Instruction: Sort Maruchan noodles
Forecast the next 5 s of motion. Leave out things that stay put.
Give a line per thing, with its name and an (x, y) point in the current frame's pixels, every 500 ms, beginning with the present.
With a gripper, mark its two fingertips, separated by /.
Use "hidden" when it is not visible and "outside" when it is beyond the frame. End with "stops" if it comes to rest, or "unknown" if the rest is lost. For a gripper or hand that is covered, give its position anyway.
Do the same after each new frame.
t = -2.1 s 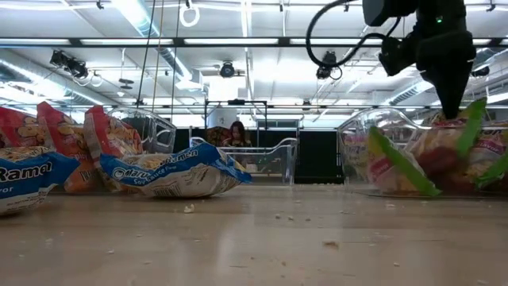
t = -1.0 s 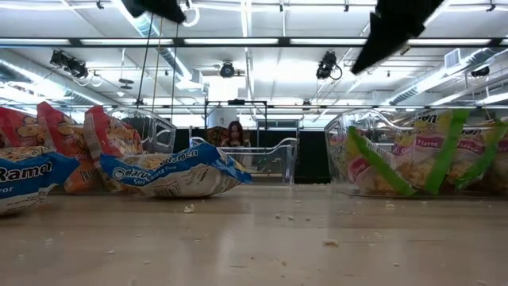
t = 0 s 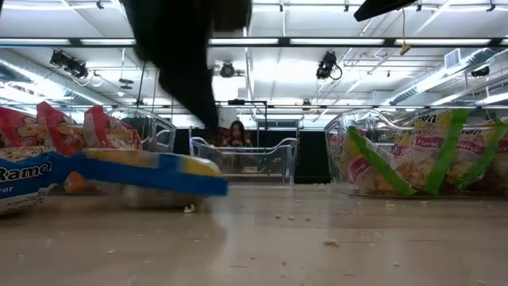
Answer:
blue soy sauce ramen packet: (148, 178) (147, 178) (147, 178) (147, 177) (154, 175) (161, 173) (163, 172) (174, 157) (204, 119) (233, 81) (224, 107)
robot's left gripper: (217, 133)/(218, 124) (260, 51)/(268, 32) (240, 45)/(248, 20) (254, 144)/(231, 123) (218, 181)/(189, 166) (211, 171)/(211, 162) (207, 161)/(199, 144) (195, 186)/(183, 170) (174, 160)/(173, 159) (236, 58)/(236, 57) (215, 88)/(216, 88)
robot's right gripper: (367, 13)/(359, 20) (344, 31)/(340, 30) outside/(394, 13) outside/(479, 16) outside/(480, 20) outside/(420, 30) outside/(414, 30) outside/(409, 30) outside/(399, 20) outside/(392, 4) outside

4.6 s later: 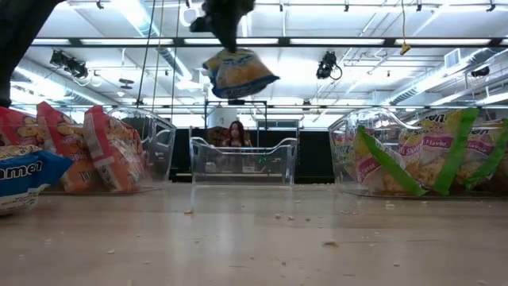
blue soy sauce ramen packet: (239, 74) (220, 115) (205, 150) (206, 163) stops
blue soy sauce ramen packet: (17, 178) (17, 178) (17, 178) (17, 178) (17, 178) (17, 178) (17, 178) (26, 179) (80, 155) (163, 114) (227, 99)
robot's left gripper: (232, 54)/(232, 54) (218, 98)/(219, 98) (204, 132)/(205, 132) (198, 133)/(207, 133) (211, 47)/(220, 37) outside outside outside outside outside (226, 88)/(228, 86)
robot's right gripper: outside outside outside outside outside outside outside outside outside outside outside/(441, 2)

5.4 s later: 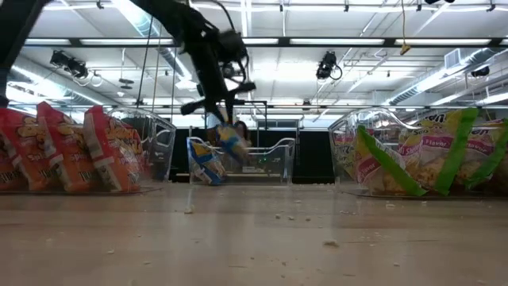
blue soy sauce ramen packet: (232, 145) (225, 161) (229, 163) (229, 163) (229, 163) (229, 163) (229, 163) (229, 163) (229, 163) hidden hidden
blue soy sauce ramen packet: hidden hidden hidden hidden hidden (476, 191) (451, 194) (429, 196) (421, 195) (425, 195) (444, 187)
robot's left gripper: (231, 129)/(232, 128) (225, 145)/(229, 144) (227, 134)/(239, 130) (239, 62)/(250, 55) outside outside outside (245, 49)/outside (268, 167)/(330, 85) (321, 214)/(385, 133) (387, 207)/(435, 151)
robot's right gripper: outside/(431, 2) outside/(426, 8) outside/(441, 9) outside outside outside outside (424, 134)/(377, 112) outside outside outside

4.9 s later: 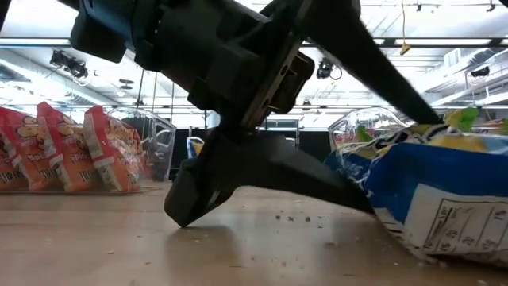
blue soy sauce ramen packet: (444, 195) (441, 155) (307, 70) (247, 114) (243, 153) (244, 163) stops
robot's left gripper: (382, 216)/(444, 144) (394, 118)/(396, 115) (267, 22)/(268, 22) (243, 100)/(243, 100) (240, 143)/(241, 143) (238, 146)/(239, 145) (231, 128)/(237, 124) (236, 51)/(240, 44) outside outside outside
robot's right gripper: outside outside (503, 5)/(456, 7) (413, 8)/(393, 7) (380, 23)/(368, 21) (385, 21)/(372, 22) (407, 6)/(391, 13) outside outside outside (429, 161)/(383, 141)

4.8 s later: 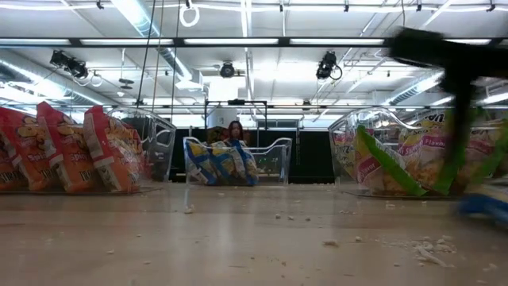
blue soy sauce ramen packet: (496, 207) (472, 203) (424, 207) (402, 207) (417, 205) (421, 191) (378, 147) (256, 75) (258, 112) (258, 153) (259, 161)
robot's left gripper: outside outside (248, 138)/(265, 78) (264, 228)/(318, 178) (309, 232)/(356, 189) (357, 200)/(401, 153) (331, 88)/(334, 84) (257, 46)/(258, 45) (259, 96)/(259, 96) (259, 134)/(260, 133) (250, 135)/(258, 131)
robot's right gripper: outside/(469, 179) outside outside outside/(503, 174) outside outside/(503, 190) outside outside (376, 26)/(364, 36) (376, 61)/(366, 69) (359, 46)/(349, 57)

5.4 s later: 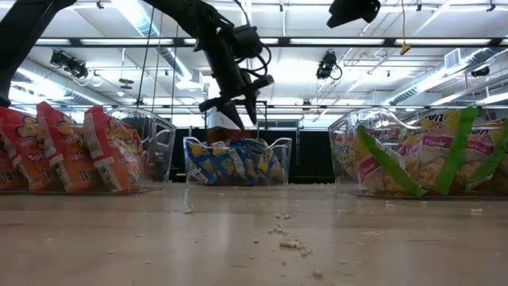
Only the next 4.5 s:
robot's left gripper: (245, 127)/(257, 123) (256, 142)/(274, 132) (261, 149)/(275, 139) (261, 153)/(274, 145) (260, 136)/(260, 135) (260, 131)/(260, 131) (257, 136)/(258, 136) (252, 132)/(253, 132) (255, 124)/(266, 119) (259, 128)/(273, 123)
robot's right gripper: (333, 13)/(331, 26) (334, 16)/(331, 27) (335, 19)/(332, 30) (334, 21)/(331, 31) (334, 21)/(332, 31) (332, 19)/(330, 30) (329, 22)/(329, 33) (324, 27)/(325, 38) (319, 43)/(320, 52) (320, 56)/(318, 62)

